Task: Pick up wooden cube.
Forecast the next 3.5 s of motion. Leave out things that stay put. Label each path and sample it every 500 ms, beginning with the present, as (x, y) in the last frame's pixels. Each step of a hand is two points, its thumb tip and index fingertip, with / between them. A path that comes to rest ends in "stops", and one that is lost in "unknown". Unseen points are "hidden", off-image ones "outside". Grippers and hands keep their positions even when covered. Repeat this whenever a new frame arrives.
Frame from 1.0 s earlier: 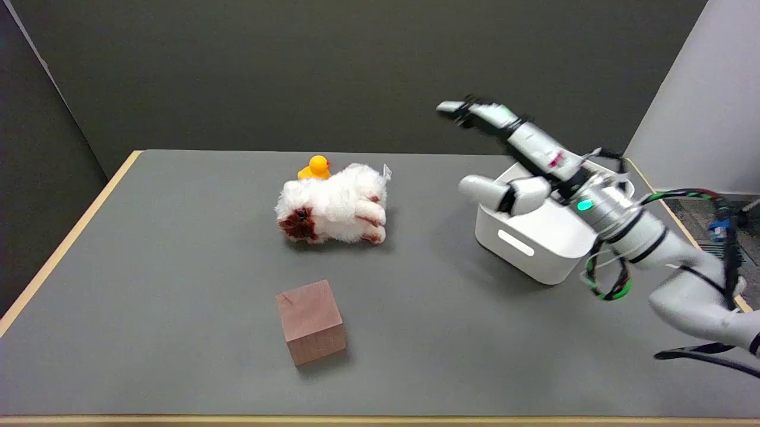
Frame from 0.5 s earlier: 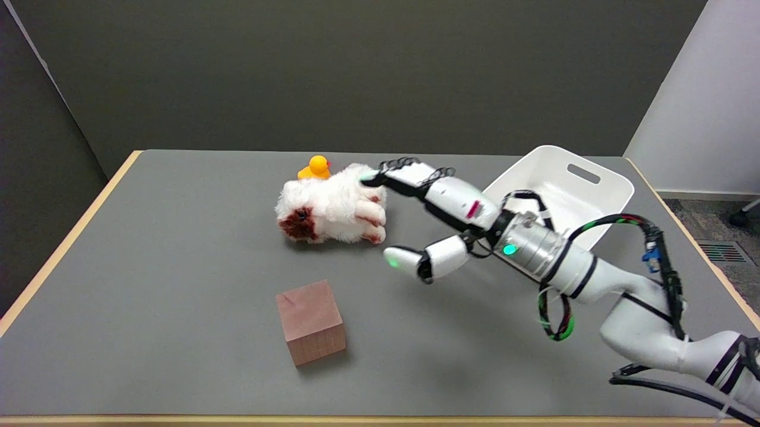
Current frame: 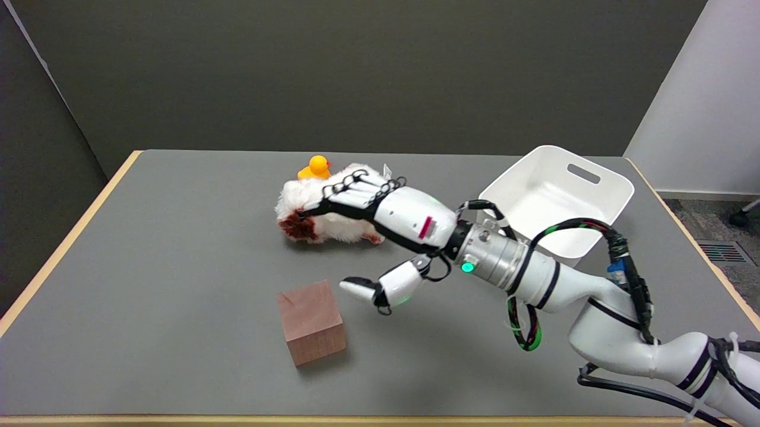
white robot hand: (341, 283)/(299, 213) (313, 330)/(264, 256) (311, 359)/(260, 287) (305, 371)/(259, 299) (292, 355)/(243, 280) (296, 344)/(261, 269) (305, 344)/(277, 274) (315, 344)/(293, 279)

